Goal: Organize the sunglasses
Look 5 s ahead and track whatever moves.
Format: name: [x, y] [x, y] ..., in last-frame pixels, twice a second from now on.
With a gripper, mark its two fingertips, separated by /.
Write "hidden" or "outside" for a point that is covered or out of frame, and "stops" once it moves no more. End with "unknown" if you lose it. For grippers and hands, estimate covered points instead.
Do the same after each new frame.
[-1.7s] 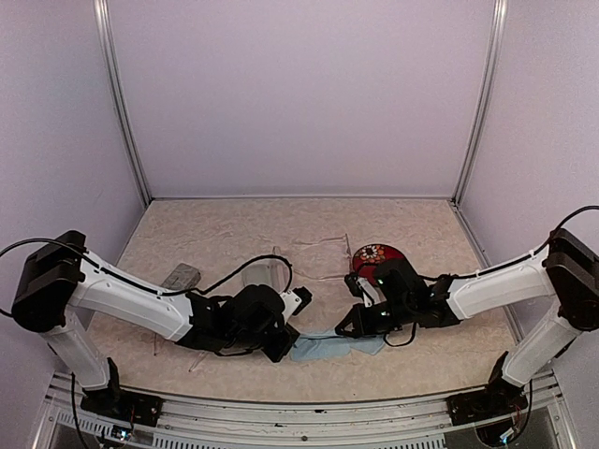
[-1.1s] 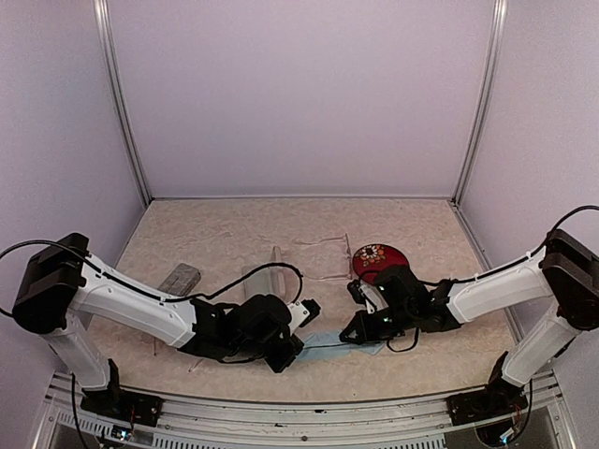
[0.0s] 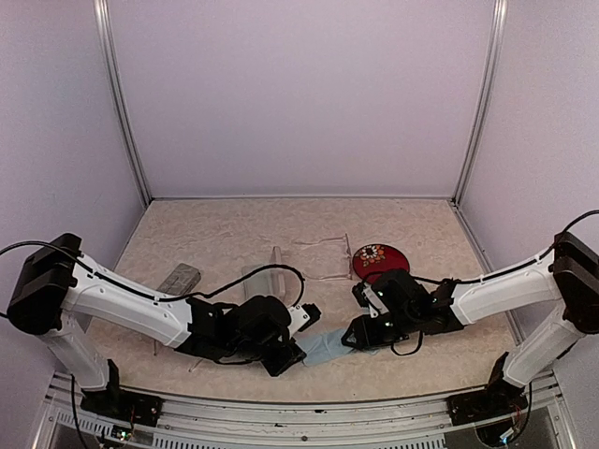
pink glasses case with grey lining: [265, 282] [265, 282] [265, 282] [265, 282] [265, 282] [265, 282] [265, 282] [266, 283] [266, 293] [266, 299] [265, 302]
robot's left gripper: [294, 343]/[304, 356] [288, 336]/[298, 346] [294, 339]/[301, 346] [293, 339]/[294, 339] [283, 326]/[293, 333] [257, 304]/[272, 310] [259, 310]/[274, 317] [260, 311]/[276, 318] [287, 320]/[302, 329] [298, 317]/[313, 326] [299, 308]/[314, 318]
robot's right gripper: [342, 342]/[355, 340] [344, 333]/[356, 331] [341, 330]/[353, 328] [348, 332]/[360, 330] [362, 335]/[375, 332] [369, 333]/[383, 330] [368, 335]/[382, 332] [366, 333]/[380, 330] [365, 332]/[379, 330] [367, 331]/[380, 328] [349, 325]/[362, 321]

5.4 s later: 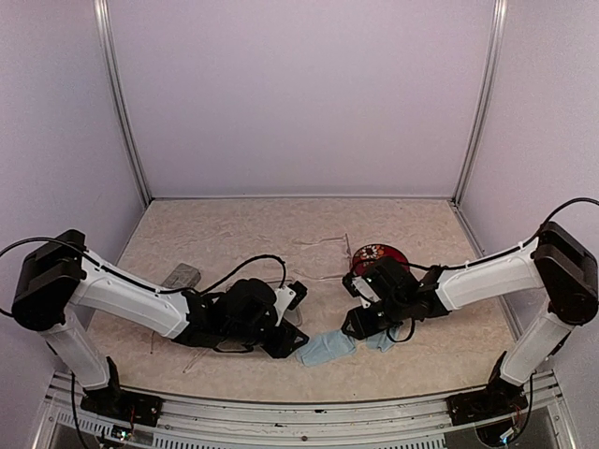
light blue cleaning cloth: [325, 346] [325, 346] [325, 347] [324, 347] [319, 345] [302, 337] [279, 325] [270, 320] [265, 317] stops
robot's left gripper: [293, 330]/[307, 340] [293, 338]/[305, 346] [298, 340]/[304, 344] [300, 342]/[300, 342] [298, 335]/[298, 336] [277, 330]/[277, 330] [253, 316]/[253, 316] [239, 307]/[239, 307] [239, 313]/[239, 314] [239, 315]/[240, 315] [237, 305]/[241, 307]
robot's right gripper: [343, 329]/[354, 326] [342, 327]/[350, 325] [341, 327]/[347, 326] [343, 328]/[345, 328] [340, 330]/[340, 330] [324, 317]/[325, 317] [303, 308]/[303, 308] [288, 302]/[288, 302] [285, 298]/[286, 298] [288, 299]/[289, 299] [285, 299]/[292, 296]

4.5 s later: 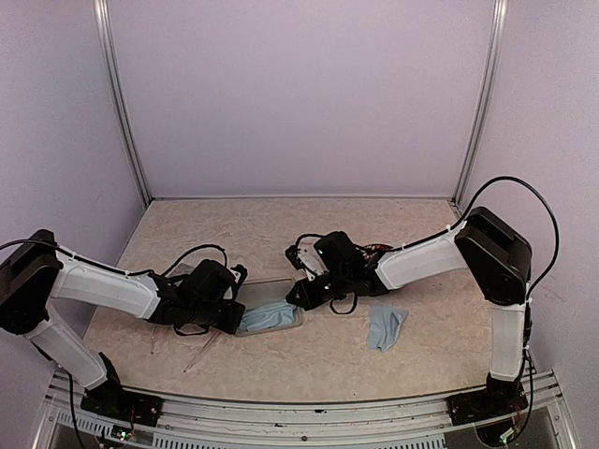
light blue cleaning cloth: [267, 316] [267, 313] [267, 313] [269, 316] [269, 316] [271, 316] [284, 323] [307, 337] [328, 350] stops
robot's left gripper: [239, 315]/[240, 315] [237, 304]/[241, 305] [247, 311]/[252, 313] [256, 324]/[262, 327] [256, 324]/[262, 327] [252, 307]/[259, 309] [241, 286]/[252, 290] [264, 308]/[276, 315] [285, 329]/[297, 337] [291, 343]/[302, 351] [292, 345]/[303, 353]
robot's right gripper: [288, 300]/[290, 299] [284, 298]/[292, 294] [281, 298]/[291, 293] [283, 310]/[294, 305] [289, 317]/[293, 314] [290, 310]/[291, 310] [299, 303]/[300, 302] [360, 361]/[366, 359] [352, 342]/[365, 339] [333, 329]/[343, 326] [330, 330]/[335, 329]

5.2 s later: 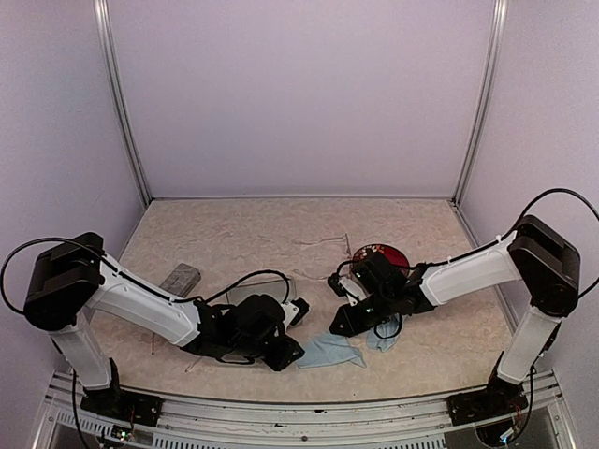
light blue cleaning cloth: [328, 350] [328, 350] [329, 343] [331, 343] [331, 343] [331, 343] [331, 341] [331, 336] [329, 336] [336, 357] [352, 362]
robot's left gripper: [292, 347]/[302, 354] [295, 350]/[297, 352] [293, 343]/[293, 343] [293, 333]/[299, 337] [297, 332]/[307, 339] [301, 335]/[306, 339] [303, 339]/[303, 339] [306, 320]/[306, 321] [305, 329]/[305, 330] [300, 350]/[300, 350] [298, 349]/[299, 349]
robot's right gripper: [331, 330]/[334, 329] [332, 330]/[332, 330] [331, 318]/[331, 318] [337, 320]/[337, 319] [339, 321]/[339, 321] [340, 323]/[340, 322] [341, 324]/[341, 324] [341, 311]/[341, 311] [344, 317]/[345, 316] [351, 339]/[351, 339] [356, 337]/[356, 337]

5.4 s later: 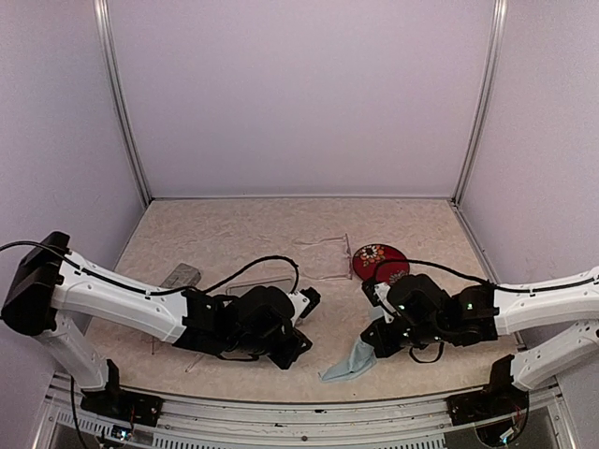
light blue cleaning cloth: [353, 362] [348, 359] [340, 346] [333, 335] stops
robot's left gripper: [303, 341]/[310, 347] [302, 338]/[314, 346] [292, 327]/[305, 336] [311, 345]/[322, 356] [315, 354]/[325, 364] [318, 358]/[321, 362] [319, 360]/[319, 360] [309, 354]/[318, 364] [318, 350]/[330, 362] [318, 355]/[328, 366] [323, 360]/[324, 361]
robot's right gripper: [363, 336]/[363, 336] [352, 323]/[352, 323] [341, 312]/[357, 307] [352, 322]/[368, 317] [349, 332]/[362, 327] [350, 336]/[360, 333] [357, 341]/[364, 338] [355, 329]/[355, 329] stops

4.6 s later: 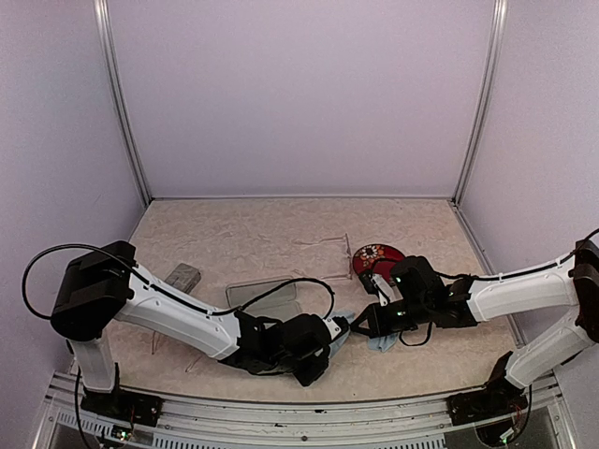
light blue cleaning cloth: [329, 336] [329, 336] [330, 333] [331, 349] [335, 354] [329, 347] [326, 337] [325, 334] [325, 340] stops
robot's left gripper: [320, 357]/[326, 364] [323, 360]/[323, 361] [322, 340]/[322, 341] [319, 360]/[319, 360] [314, 355]/[315, 356] [309, 327]/[309, 328] [302, 318]/[302, 318] [302, 321]/[302, 321] [303, 334]/[304, 334] [303, 342]/[304, 342] [302, 346]/[303, 346]
robot's right gripper: [351, 328]/[352, 328] [351, 328]/[352, 328] [350, 322]/[351, 322] [355, 332]/[355, 332] [356, 340]/[357, 340] [353, 327]/[353, 327] [347, 316]/[347, 316] [345, 313]/[345, 313] [349, 329]/[350, 329] [348, 336]/[349, 336] [348, 341]/[348, 341]

